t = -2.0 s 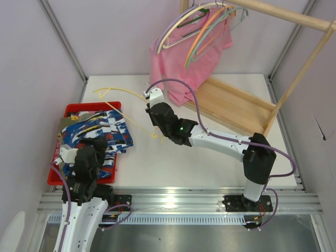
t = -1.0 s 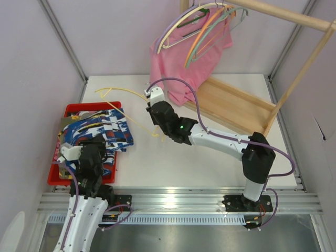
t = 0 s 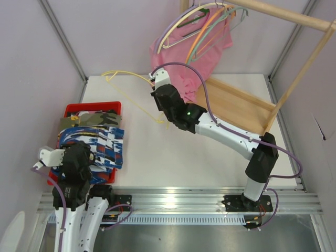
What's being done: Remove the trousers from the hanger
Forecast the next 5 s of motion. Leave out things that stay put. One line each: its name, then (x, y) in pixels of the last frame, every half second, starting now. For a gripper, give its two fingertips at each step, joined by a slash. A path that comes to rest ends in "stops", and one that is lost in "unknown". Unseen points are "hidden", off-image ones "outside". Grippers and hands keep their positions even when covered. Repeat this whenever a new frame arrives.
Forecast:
yellow hanger: (138, 93) (139, 89) (140, 84) (142, 85) (143, 89) (145, 97) (142, 104) (139, 109) (138, 109) (139, 107) (143, 107)
robot's left gripper: (78, 149)/(80, 141) (72, 165)/(76, 144) (92, 146)/(97, 136) (123, 99)/(130, 93) (136, 93)/(140, 90) (139, 94)/(142, 91) (143, 91)/(143, 91) (140, 100)/(140, 100) (137, 102)/(137, 102) stops
robot's right gripper: (160, 96)/(161, 95) (162, 93)/(163, 93) (162, 90)/(163, 90) (163, 87)/(164, 86) (163, 91)/(165, 90) (158, 98)/(159, 97) (148, 108)/(151, 106) (151, 115)/(159, 110) (158, 114)/(170, 104) (143, 115)/(154, 107) (144, 108)/(146, 107)

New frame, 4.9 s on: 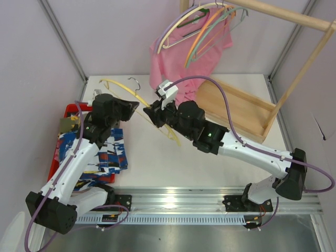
yellow hanger: (141, 107) (156, 110) (207, 127) (230, 82) (243, 45) (245, 35) (250, 41) (248, 45) (252, 46) (245, 45) (248, 45)
robot's left gripper: (138, 104)/(138, 103) (126, 106)/(133, 92) (109, 112)/(123, 103) (109, 116)/(125, 107) (110, 116)/(125, 107) (112, 114)/(128, 105) (111, 114)/(127, 105) (95, 111)/(113, 102) (76, 129)/(92, 114) (59, 154)/(71, 133) (65, 168)/(71, 146)
robot's right gripper: (144, 108)/(146, 107) (155, 108)/(157, 107) (202, 116)/(204, 116) (235, 98)/(237, 98) (241, 49)/(244, 49) (244, 32)/(246, 33) (248, 38)/(250, 39) (225, 46)/(250, 51) (191, 107)/(214, 100) (141, 147)/(156, 137) (117, 132)/(126, 119)

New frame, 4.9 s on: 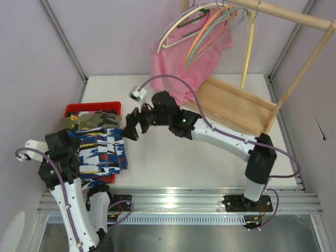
blue patterned trousers: (92, 157) (92, 157) (93, 157) (93, 157) (93, 157) (92, 157) (91, 157) (93, 144) (95, 130) stops
red plastic bin: (86, 143) (86, 143) (86, 143) (86, 143) (86, 143) (86, 143) (86, 143) (88, 138) (91, 124) stops
robot's left gripper: (65, 167)/(71, 145) (68, 170)/(77, 148) (77, 172)/(87, 151) (87, 174)/(93, 153) (93, 176)/(99, 156) (83, 178)/(93, 158) (79, 173)/(90, 154) (85, 159)/(94, 143) (82, 142)/(94, 127) (77, 118)/(93, 107) (105, 112)/(126, 113)
robot's right gripper: (120, 135)/(129, 122) (99, 134)/(102, 120) (102, 138)/(105, 128) (104, 140)/(107, 131) (104, 133)/(109, 125) (110, 124)/(118, 117) (126, 123)/(135, 118) (131, 121)/(142, 116) (134, 120)/(147, 115) (149, 97)/(166, 90) (220, 110)/(240, 108)

